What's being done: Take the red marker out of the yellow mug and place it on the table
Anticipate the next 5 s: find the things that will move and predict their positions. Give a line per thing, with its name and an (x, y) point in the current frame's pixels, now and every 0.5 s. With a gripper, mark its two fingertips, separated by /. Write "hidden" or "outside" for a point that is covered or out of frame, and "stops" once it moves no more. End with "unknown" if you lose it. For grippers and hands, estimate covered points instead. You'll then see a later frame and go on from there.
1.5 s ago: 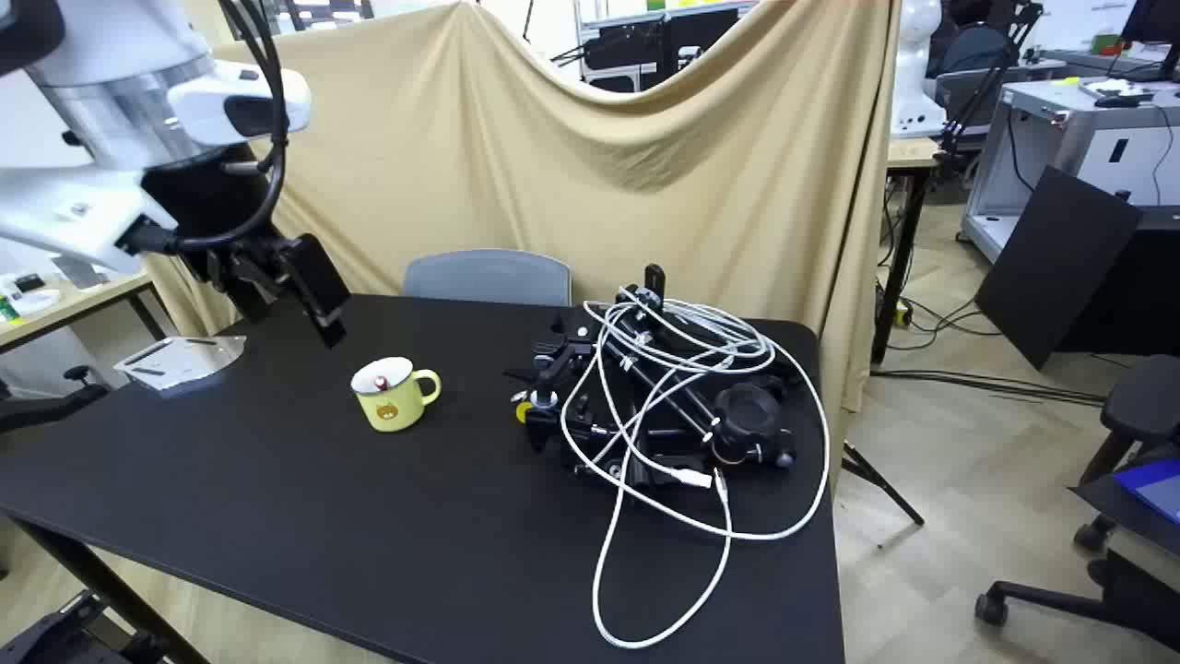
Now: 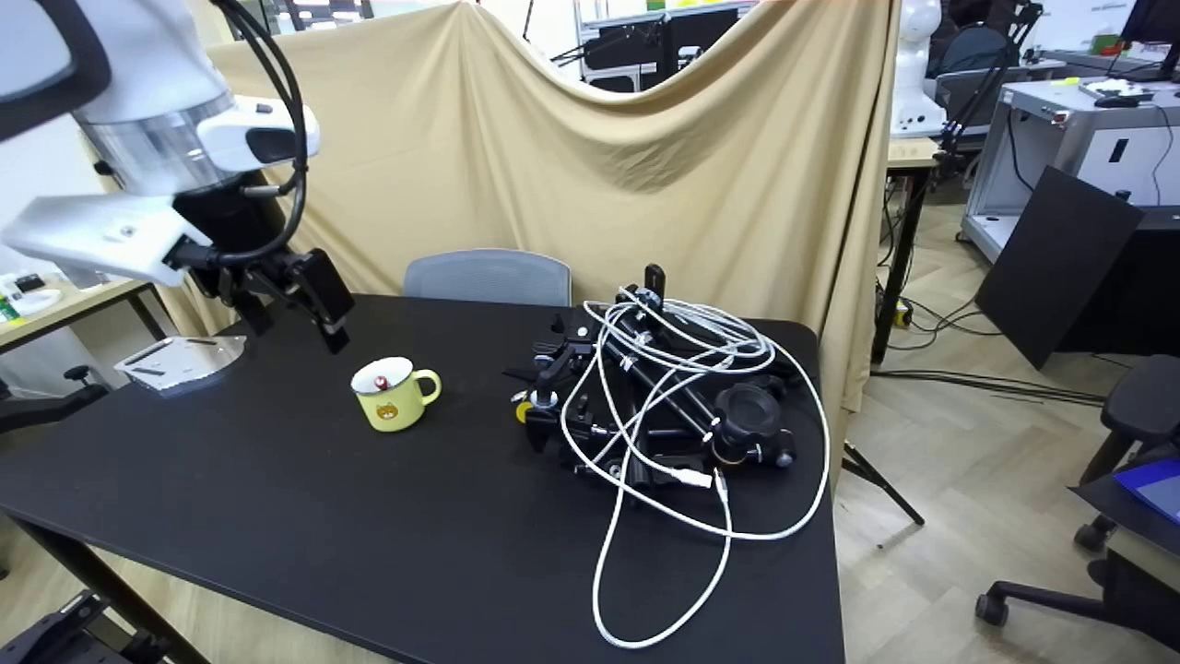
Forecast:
red marker with grey barrel: (393, 397) (393, 397) (393, 397) (393, 397) (393, 397) (393, 397) (393, 395) (389, 386) (378, 339) (407, 324) (429, 365)
gripper: (338, 346)/(269, 330) (366, 351)/(300, 344) (377, 363)/(314, 358) (393, 374)/(333, 369) (401, 381)/(342, 377) (403, 381)/(360, 379) (391, 381)/(377, 381) (389, 374)/(376, 373) (380, 327)/(366, 327) (397, 312)/(385, 312) (415, 362)/(404, 360)

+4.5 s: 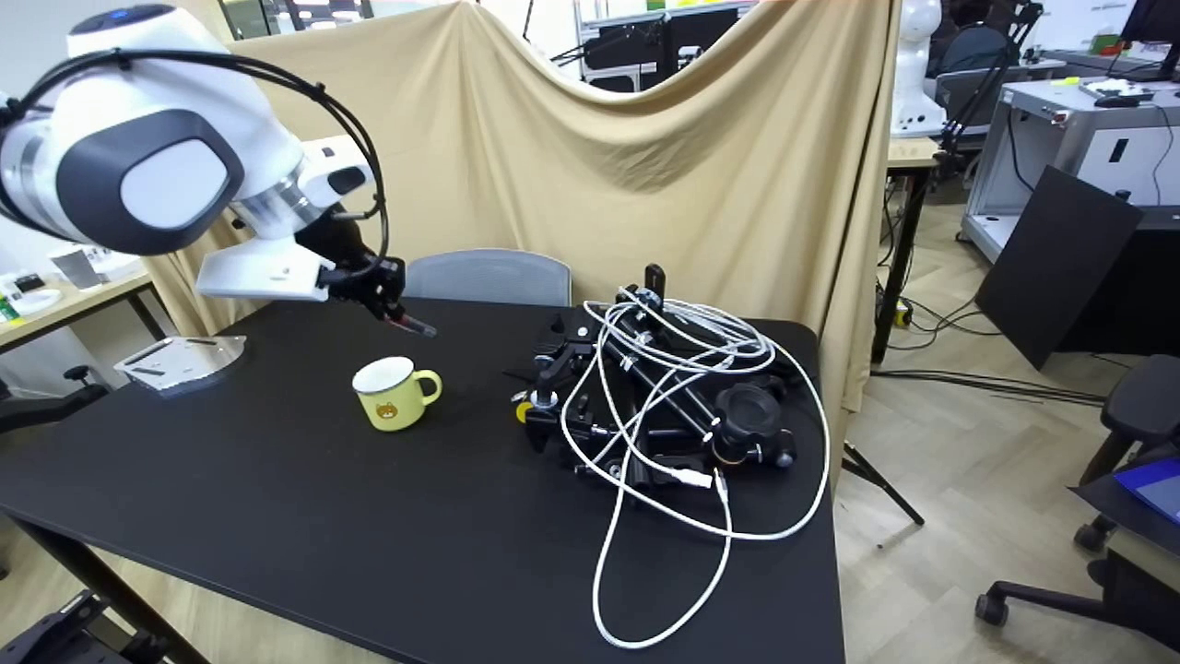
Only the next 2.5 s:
red marker with grey barrel: (409, 323) (430, 368) (417, 373) (397, 410) (402, 424) (413, 449)
gripper: (400, 315)/(388, 315) (414, 363)/(403, 361) (397, 367)/(386, 365) (376, 405)/(366, 401) (383, 420)/(373, 416) (406, 433)/(384, 424)

